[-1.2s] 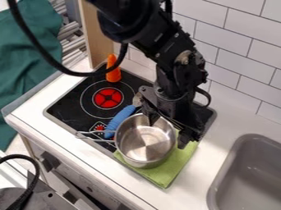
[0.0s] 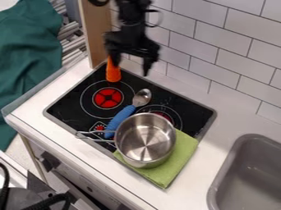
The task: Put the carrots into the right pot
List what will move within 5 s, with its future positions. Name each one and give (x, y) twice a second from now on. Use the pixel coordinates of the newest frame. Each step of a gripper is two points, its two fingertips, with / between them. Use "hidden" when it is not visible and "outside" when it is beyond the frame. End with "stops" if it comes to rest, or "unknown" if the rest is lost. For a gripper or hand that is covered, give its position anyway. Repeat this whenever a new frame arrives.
orange toy carrot: (113, 69) (113, 69) (113, 69) (113, 70) (113, 70) (114, 82) (117, 101) (123, 119) (140, 132) (146, 136) (151, 140)
black robot gripper: (115, 66)/(145, 75) (108, 63)/(137, 71) (101, 61)/(128, 66) (99, 64)/(124, 67) (102, 71)/(121, 73) (104, 84)/(123, 87) (106, 103)/(127, 107) (112, 122)/(136, 127) (126, 130)/(152, 138) (130, 125)/(160, 135) (134, 121)/(168, 133)

